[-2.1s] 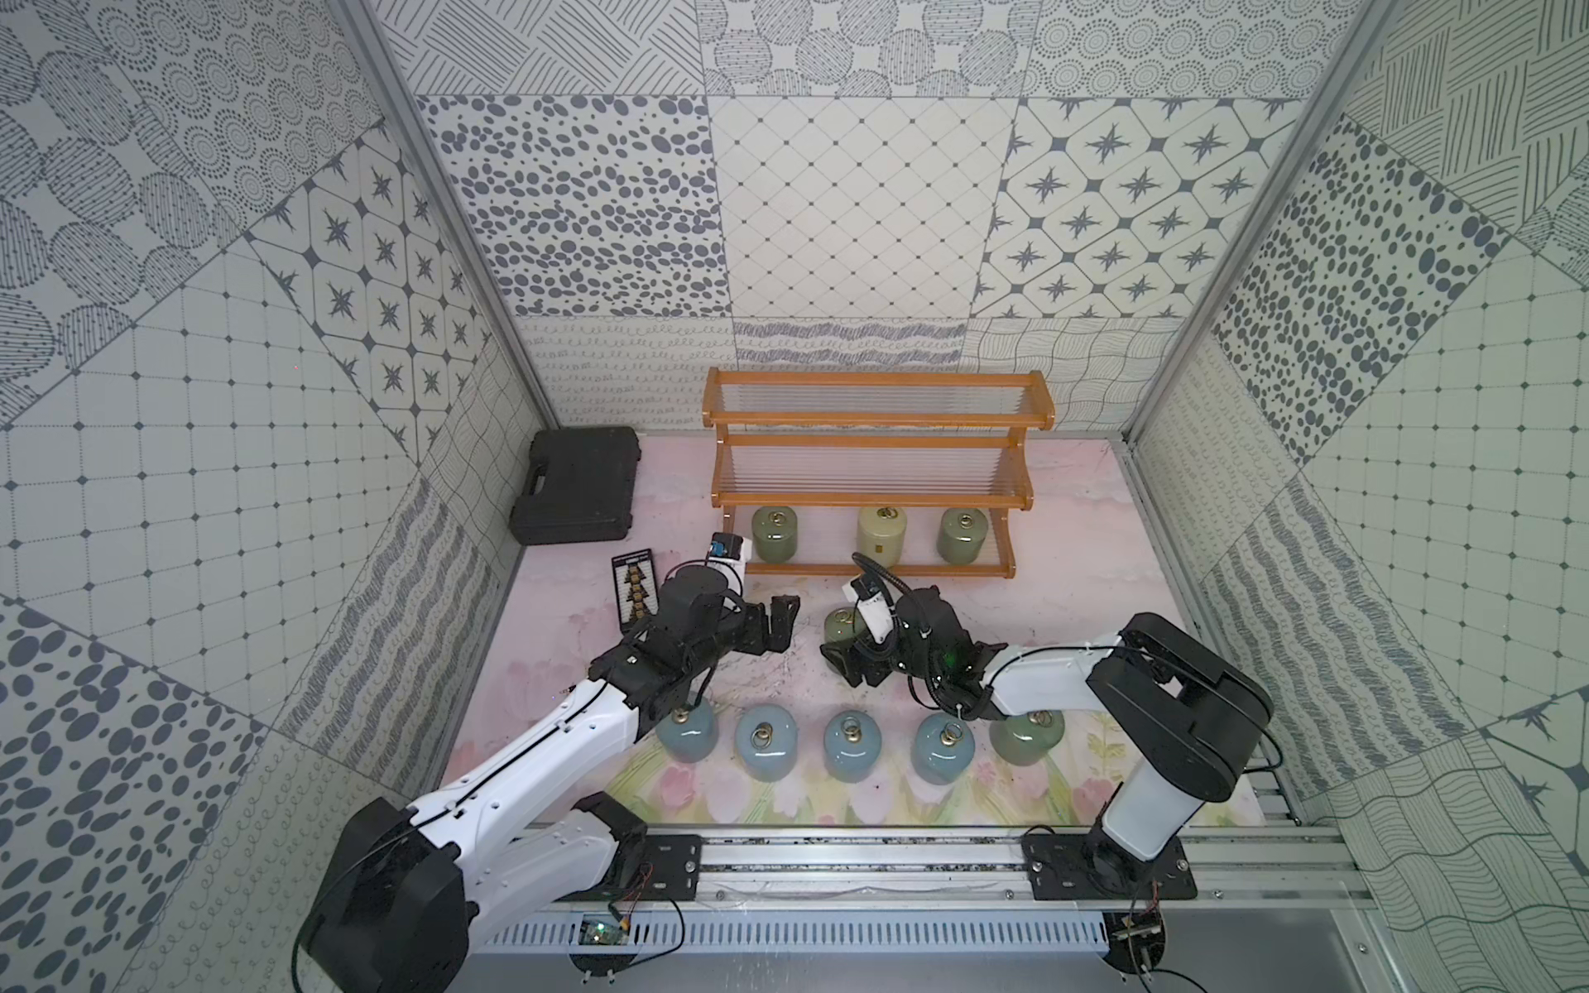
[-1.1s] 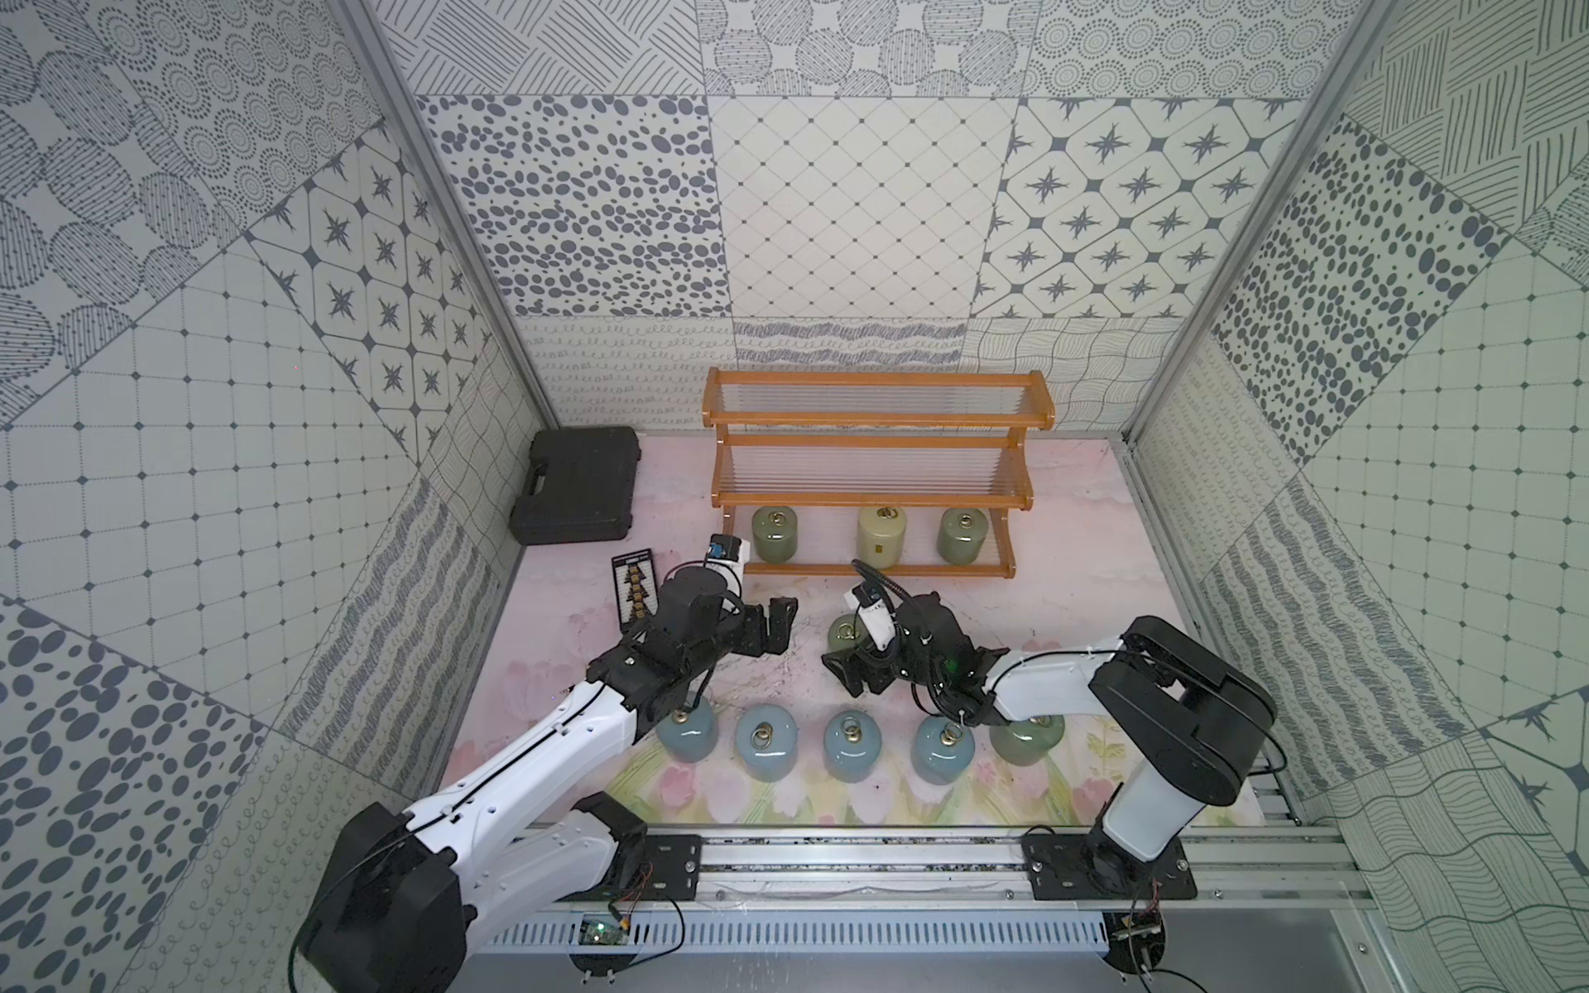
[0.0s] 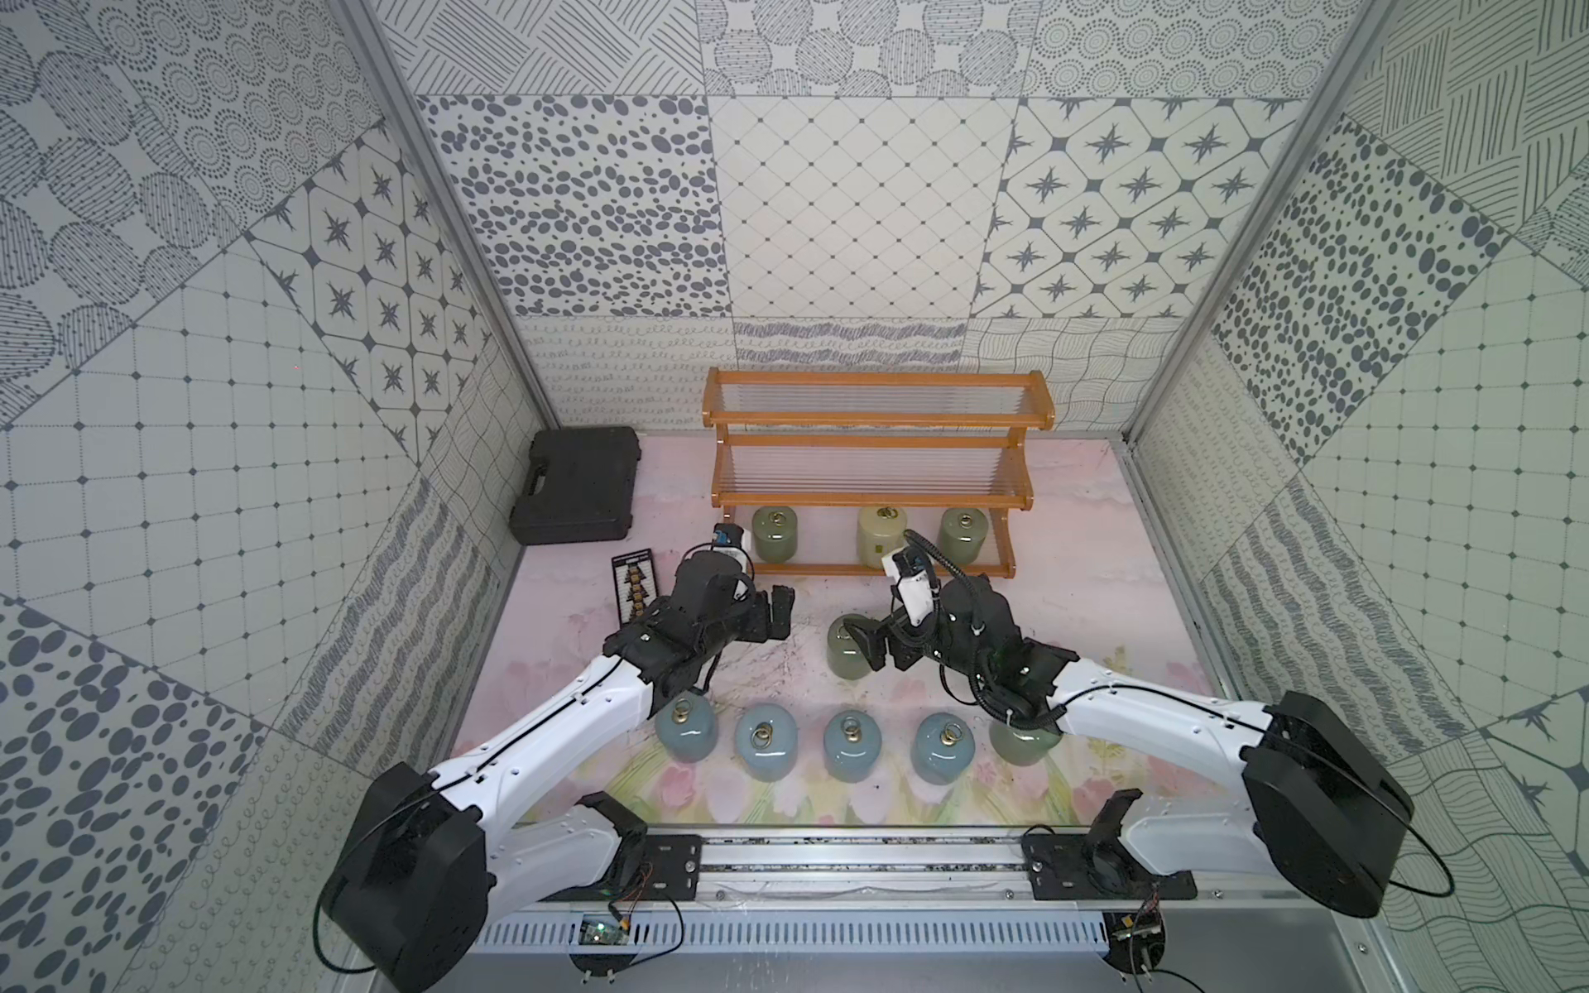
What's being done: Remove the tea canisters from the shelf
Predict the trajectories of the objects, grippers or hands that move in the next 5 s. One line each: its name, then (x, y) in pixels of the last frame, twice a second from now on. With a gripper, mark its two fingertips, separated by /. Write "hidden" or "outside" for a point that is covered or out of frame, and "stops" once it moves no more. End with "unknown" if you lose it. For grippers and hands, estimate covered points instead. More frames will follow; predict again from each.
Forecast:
cream tea canister: (881, 534) (881, 534) (881, 534) (881, 534) (881, 534) hidden hidden hidden (890, 555) (910, 587) (925, 613)
robot's left gripper: (732, 590)/(792, 595) (744, 588)/(803, 591) (799, 567)/(856, 575) (847, 551)/(901, 567) (856, 538)/(910, 555) (859, 519)/(912, 537) (866, 513)/(913, 530) (869, 519)/(915, 535) (877, 535)/(922, 554) (900, 573)/(944, 599) (913, 596)/(955, 626)
robot's right gripper: (846, 622)/(893, 591) (924, 578)/(979, 569) (957, 574)/(1015, 574) (961, 580)/(1019, 582) (968, 586)/(1026, 589) (968, 590)/(1026, 593) (970, 594)/(1028, 597) stops

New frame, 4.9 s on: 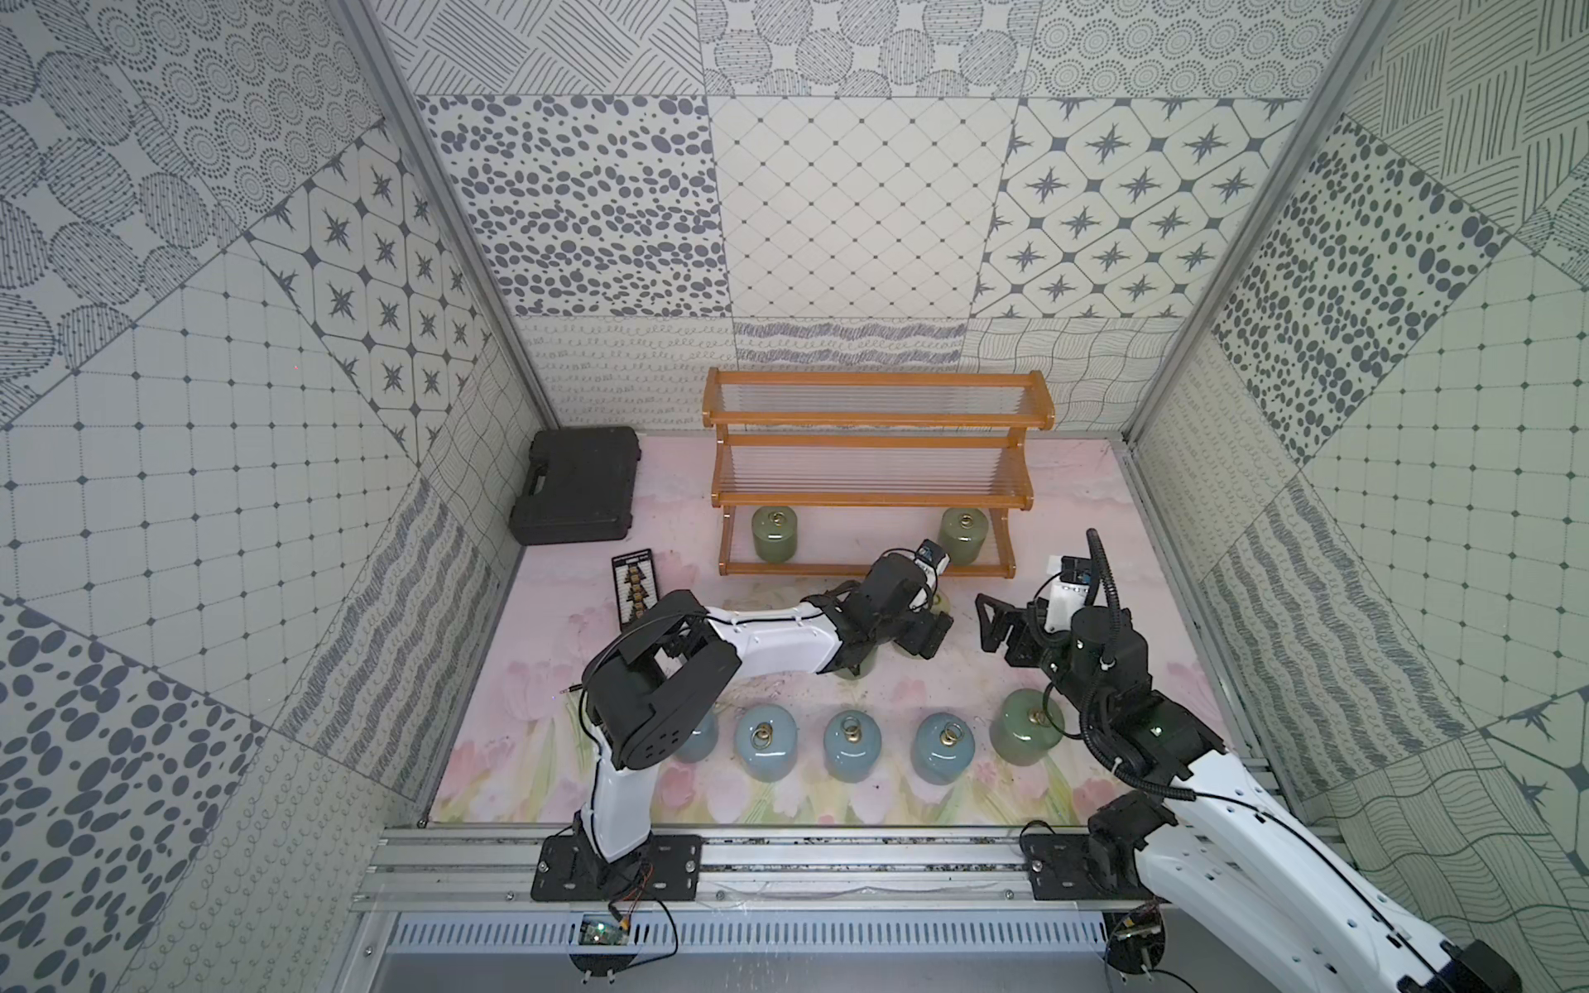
robot's left gripper: (911, 594)/(953, 624) (920, 604)/(962, 636) (921, 606)/(963, 638) (920, 608)/(963, 642) (923, 615)/(967, 652) (923, 613)/(969, 652) (914, 585)/(965, 624) (828, 544)/(886, 566) (764, 556)/(824, 568) (747, 573)/(808, 582) (742, 582)/(802, 590)
robot's right gripper: (980, 597)/(1038, 602) (981, 598)/(1039, 604) (983, 599)/(1041, 605) (983, 600)/(1042, 606) (984, 600)/(1042, 606) (985, 600)/(1044, 606) (982, 602)/(1041, 608) (977, 602)/(1035, 608) (963, 573)/(1018, 581) (942, 540)/(994, 542) (940, 538)/(993, 539)

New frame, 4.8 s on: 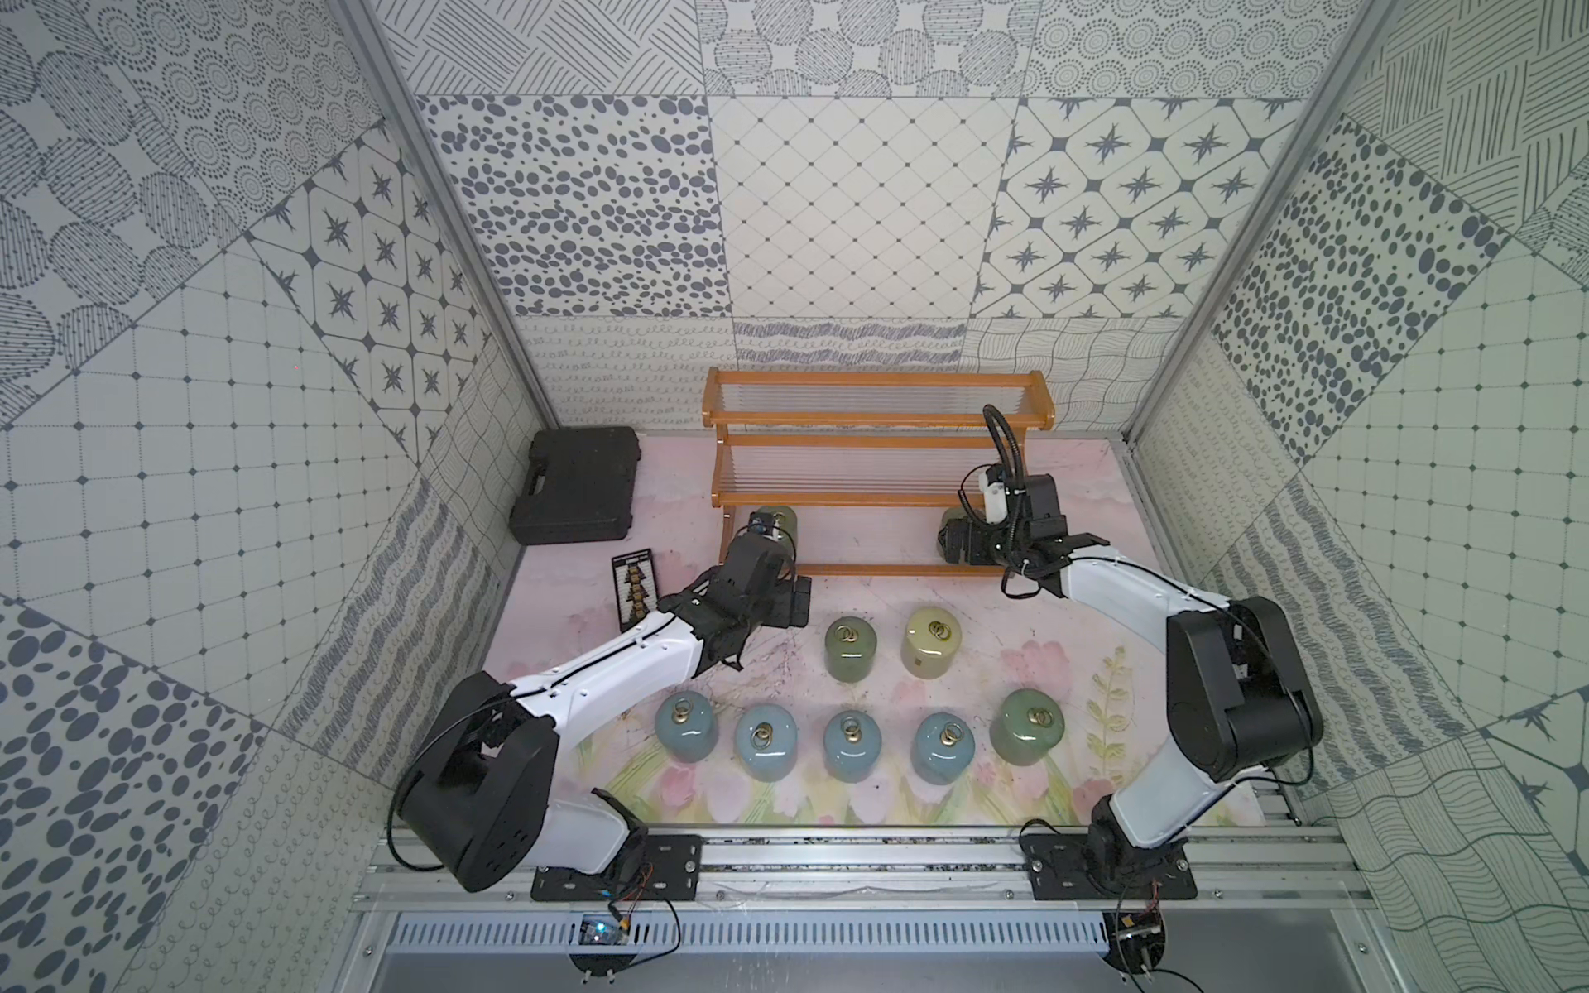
green tea canister: (961, 534) (961, 534) (961, 534) (961, 534) (963, 536) (971, 558) (980, 589) (987, 619) stops
robot's right gripper: (940, 536)/(992, 537) (941, 530)/(993, 530) (934, 528)/(987, 527) (938, 524)/(981, 524) (940, 530)/(983, 527) (947, 548)/(992, 545) (961, 576)/(1006, 577) (964, 604)/(1011, 606) stops

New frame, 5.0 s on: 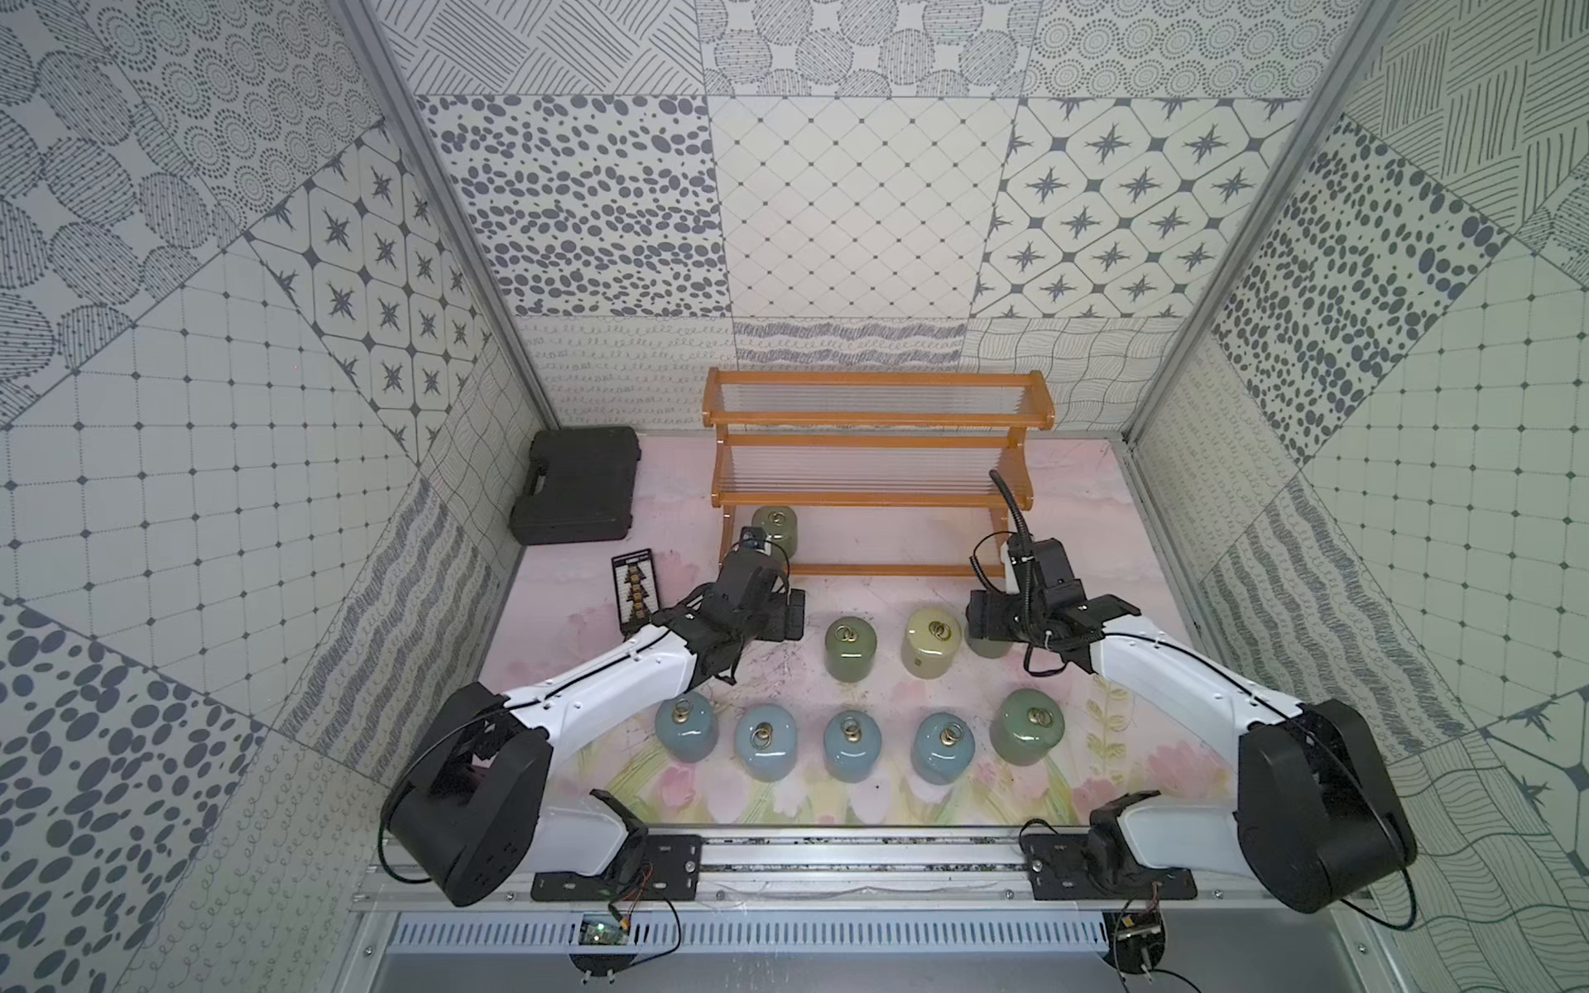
green tea canister: (775, 534) (775, 534) (775, 534) (775, 534) hidden hidden hidden (780, 539) (780, 540) (781, 549) (782, 578)
robot's left gripper: (738, 596)/(798, 602) (739, 592)/(800, 598) (746, 571)/(806, 577) (744, 550)/(804, 554) (751, 543)/(809, 548) (752, 539)/(809, 543) (754, 533)/(810, 536) (755, 524)/(806, 526) (762, 523)/(806, 525) (767, 531)/(811, 535) (768, 561)/(814, 569)
robot's right gripper: (968, 612)/(1019, 615) (967, 603)/(1023, 608) (964, 585)/(1024, 589) stops

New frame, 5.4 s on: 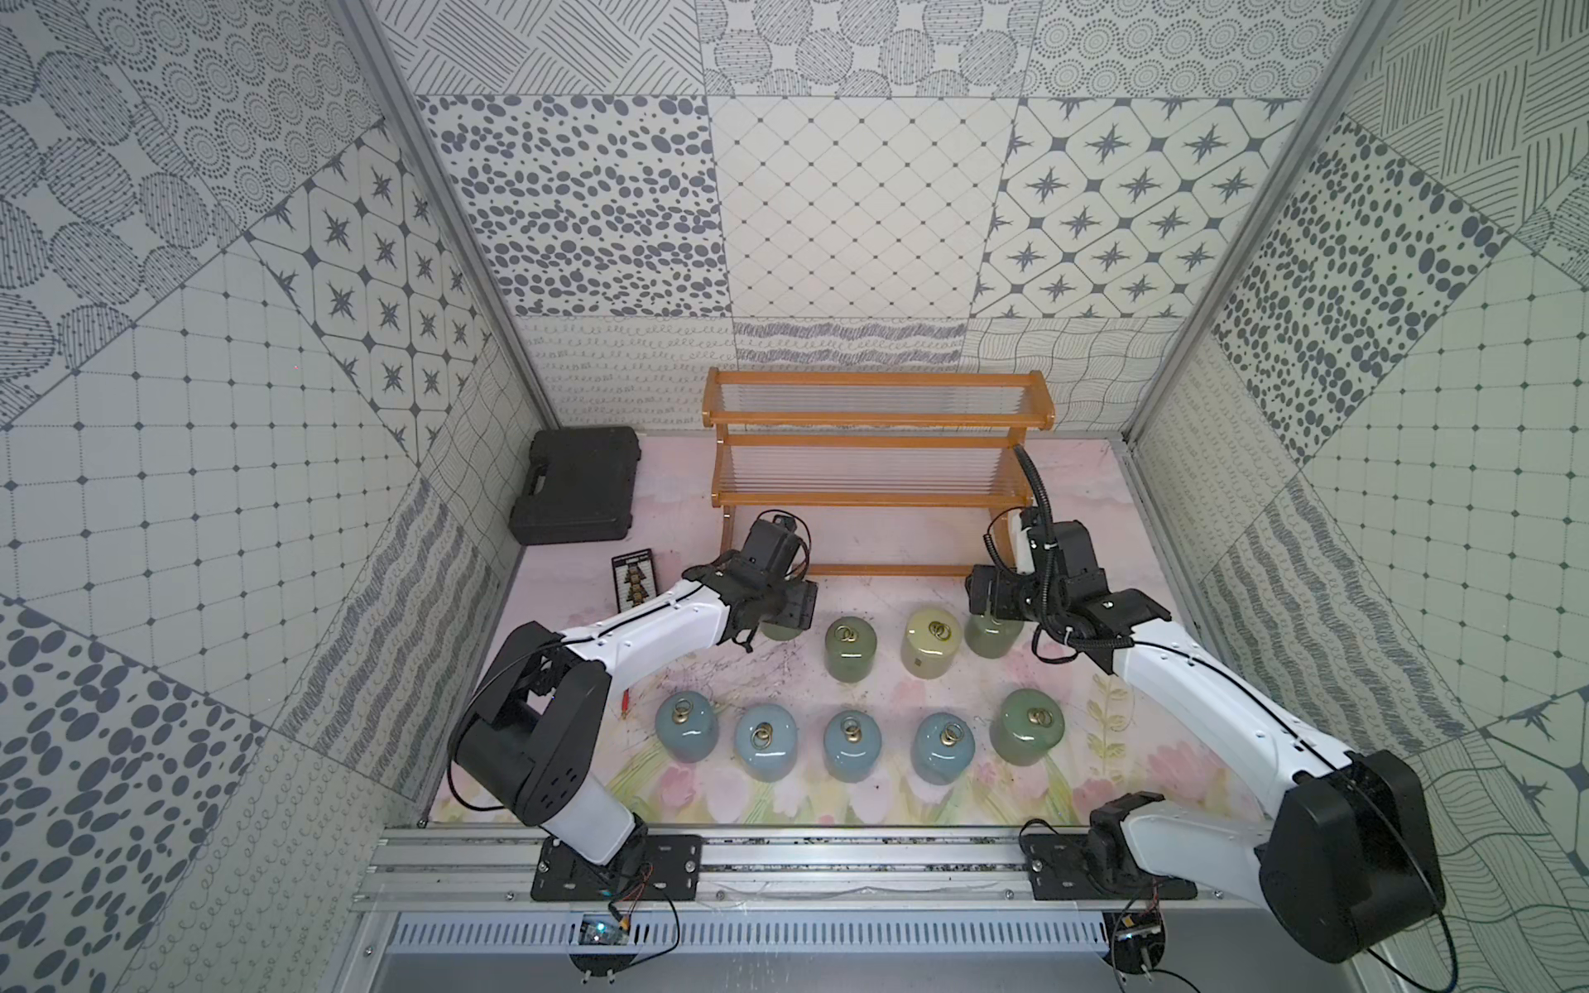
green tea canister: (782, 611) (780, 622) (777, 633) (777, 633) (777, 633) (777, 633) (773, 641) stops
robot's left gripper: (764, 590)/(811, 601) (756, 613)/(803, 622) (756, 614)/(804, 622) (755, 617)/(805, 625) (753, 615)/(806, 623) (753, 609)/(808, 617) (757, 608)/(806, 616) (745, 619)/(796, 628) (738, 593)/(799, 604) (644, 592)/(707, 590) (641, 595)/(700, 595)
robot's right gripper: (967, 582)/(1027, 586) (968, 583)/(1028, 588) (968, 583)/(1028, 588) (968, 584)/(1028, 589) (968, 585)/(1028, 590) (970, 584)/(1031, 589) (972, 584)/(1033, 589) (972, 585)/(1032, 590) (996, 575)/(1057, 585) (1040, 579)/(1099, 595) (1034, 571)/(1094, 579)

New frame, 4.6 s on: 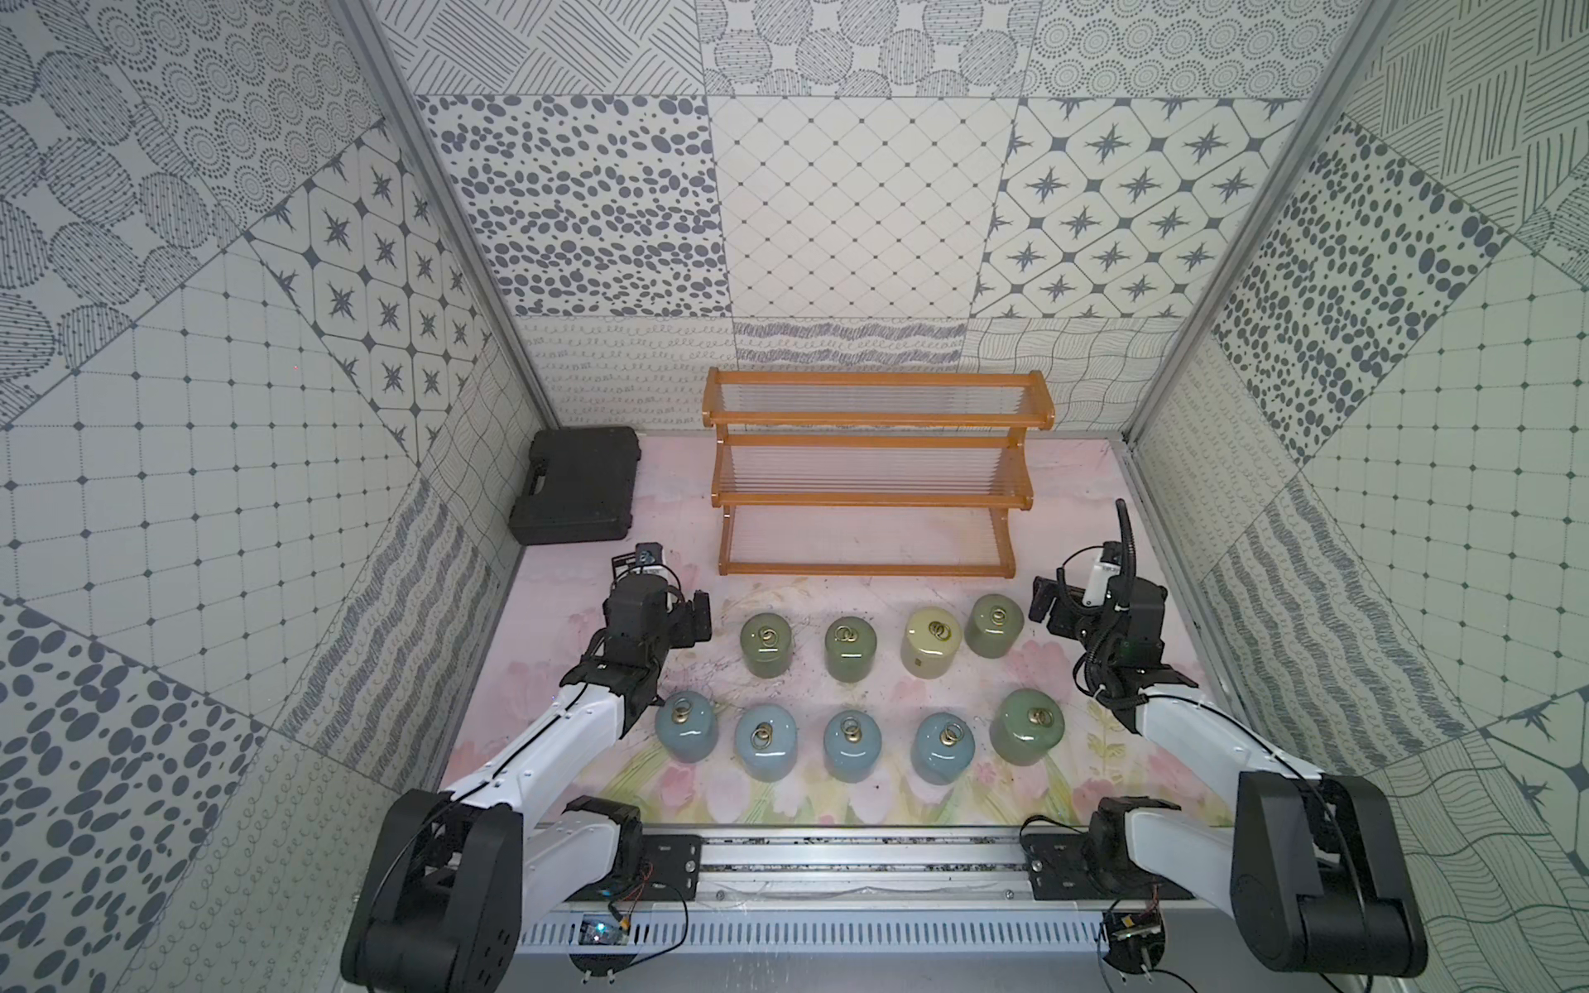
robot's right gripper: (1036, 580)/(1095, 595) (1034, 566)/(1094, 573) (1015, 563)/(1077, 567) (1025, 544)/(1088, 548) (979, 597)/(1037, 592) (970, 613)/(1025, 610) (985, 618)/(1044, 617) (1032, 587)/(1094, 599) (1026, 568)/(1088, 573) stops

